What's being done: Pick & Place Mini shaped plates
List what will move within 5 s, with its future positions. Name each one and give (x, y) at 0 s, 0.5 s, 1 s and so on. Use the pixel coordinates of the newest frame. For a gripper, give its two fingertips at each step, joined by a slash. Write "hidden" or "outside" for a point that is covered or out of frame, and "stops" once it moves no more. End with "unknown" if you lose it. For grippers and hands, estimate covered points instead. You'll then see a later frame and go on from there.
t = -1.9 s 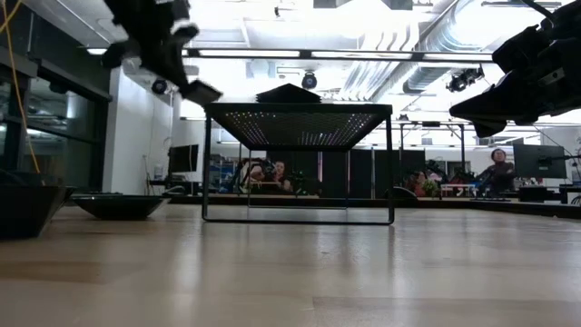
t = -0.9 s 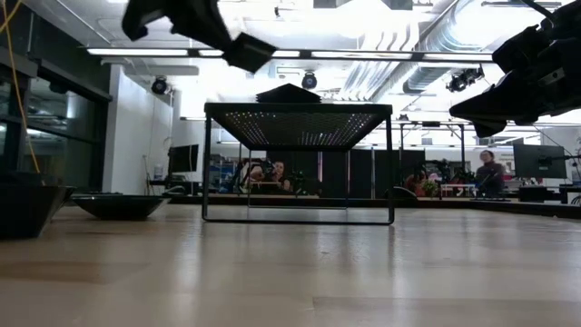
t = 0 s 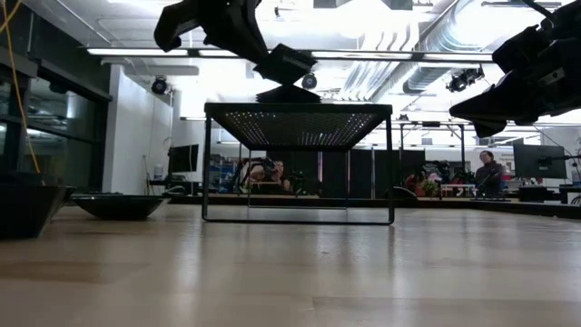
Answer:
black square mini plate: (285, 64) (289, 71) (292, 82) (288, 87) (286, 90) stops
robot's left gripper: (269, 48)/(269, 48) (276, 49)/(276, 49) (275, 65)/(275, 65) (272, 71)/(272, 71) (272, 71)/(270, 73) (275, 69)/(268, 75) (275, 68)/(268, 75) (272, 55)/(265, 61) (236, 41)/(229, 46) (169, 68)/(162, 70) (157, 120)/(151, 121)

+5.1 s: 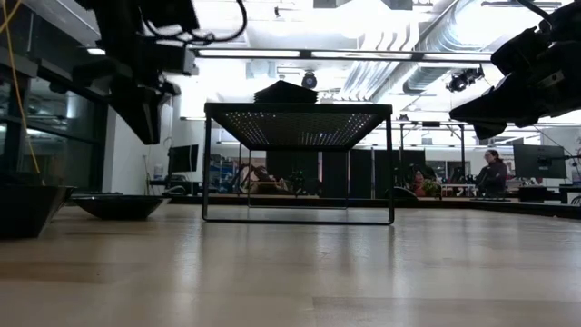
black leaf-shaped mini plate: (120, 206) (120, 206) (120, 206) (120, 206) (120, 206) (120, 206) (120, 206) (123, 200) (129, 185) (135, 171) (165, 118)
robot's left gripper: (159, 131)/(153, 132) (136, 164)/(132, 163) (138, 173)/(135, 171) (140, 174)/(138, 173) (140, 189)/(137, 188) (139, 189)/(136, 188) (136, 197)/(132, 197) (141, 191)/(140, 191) (139, 189)/(139, 189) (149, 151)/(149, 151) (174, 102)/(174, 102)

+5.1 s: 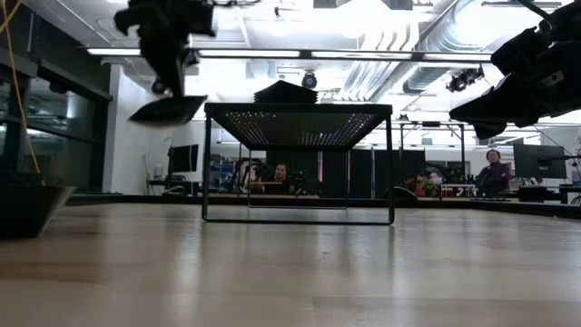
black leaf-shaped mini plate: (169, 111) (260, 53) (313, 55) (328, 61) (330, 77) (318, 97) (318, 98) (319, 97) (320, 98) (324, 101) hidden
robot's left gripper: (179, 93)/(179, 93) (250, 38)/(250, 38) (297, 41)/(297, 41) (319, 43)/(319, 43) (318, 66)/(318, 66) (294, 95)/(294, 95) (300, 88)/(300, 88) (297, 91)/(297, 91) (296, 94)/(296, 94) (302, 99)/(302, 99) (301, 100)/(302, 99)

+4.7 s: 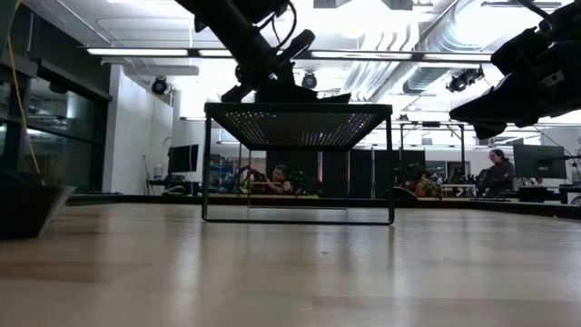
robot's left gripper: (302, 100)/(302, 100) (299, 102)/(304, 97) (302, 97)/(312, 88) (291, 97)/(301, 88) (242, 90)/(253, 82) (165, 88)/(171, 81) (122, 104)/(122, 98) (84, 116)/(79, 110) (122, 127)/(116, 125) (75, 135)/(57, 131) (41, 176)/(16, 173)

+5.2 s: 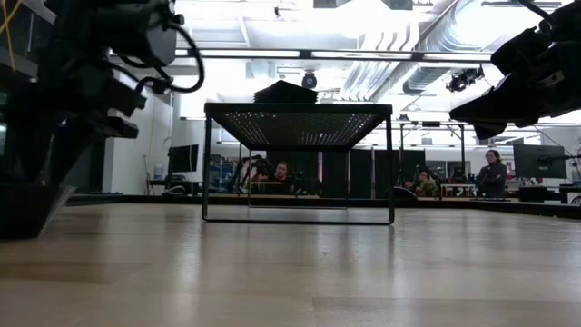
black shallow mini plate: hidden hidden hidden hidden hidden hidden hidden (60, 181) (102, 140) (184, 80) (236, 41)
robot's left gripper: (55, 172)/(32, 169) (49, 174)/(28, 169) (54, 182)/(35, 178) (48, 191)/(28, 187) (44, 198)/(23, 194) (44, 199)/(29, 196) (37, 197)/(36, 197) (61, 169)/(60, 169) (104, 120)/(104, 120) (184, 60)/(184, 60) (226, 26)/(226, 25)

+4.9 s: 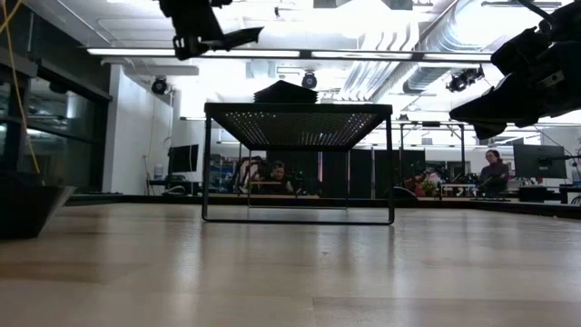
black shallow mini plate: (232, 39) (248, 50) (264, 60) (277, 72) (280, 82) (282, 86) (285, 89) stops
robot's left gripper: (220, 28)/(220, 28) (248, 28)/(248, 28) (261, 52)/(261, 51) (262, 60)/(262, 60) (264, 73)/(264, 73) (266, 70)/(266, 70) (268, 72)/(269, 68) (274, 68)/(276, 55) (272, 26)/(270, 15) (276, 33)/(268, 28) (307, 10)/(305, 9)

